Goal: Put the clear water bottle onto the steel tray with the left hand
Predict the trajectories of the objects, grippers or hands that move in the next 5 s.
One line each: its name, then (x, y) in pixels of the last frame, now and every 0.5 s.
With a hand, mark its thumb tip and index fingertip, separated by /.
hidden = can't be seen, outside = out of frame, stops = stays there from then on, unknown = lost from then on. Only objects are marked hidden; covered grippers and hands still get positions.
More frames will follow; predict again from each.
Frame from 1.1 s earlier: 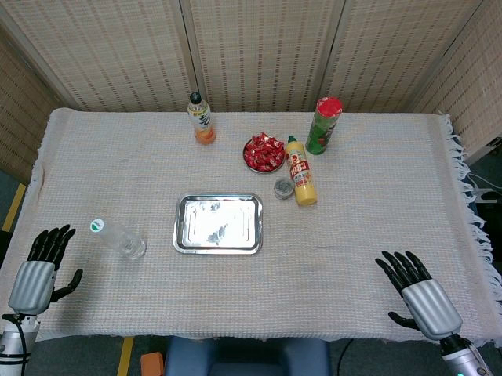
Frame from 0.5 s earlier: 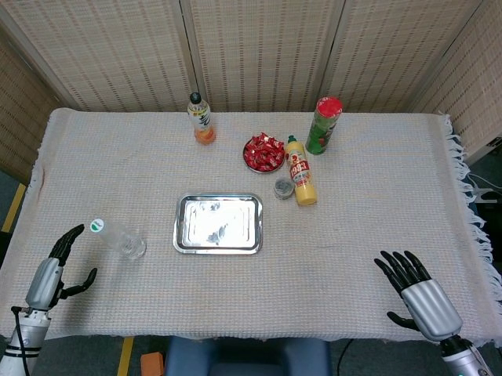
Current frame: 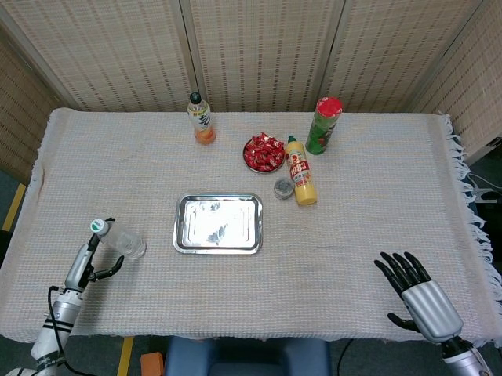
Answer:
clear water bottle: (121, 239) (125, 237) (112, 233) (87, 225) (104, 232) (88, 221) (121, 230) (140, 231) (179, 226) (206, 223) (205, 221)
left robot hand: (122, 257)/(113, 219) (131, 250)/(123, 217) (121, 242)/(116, 219) (99, 234)/(94, 210) (118, 242)/(115, 215) (106, 230)/(102, 202) (132, 240)/(133, 217) (150, 242)/(152, 217) (187, 237)/(187, 212) (212, 234)/(209, 203) (210, 234)/(203, 196)

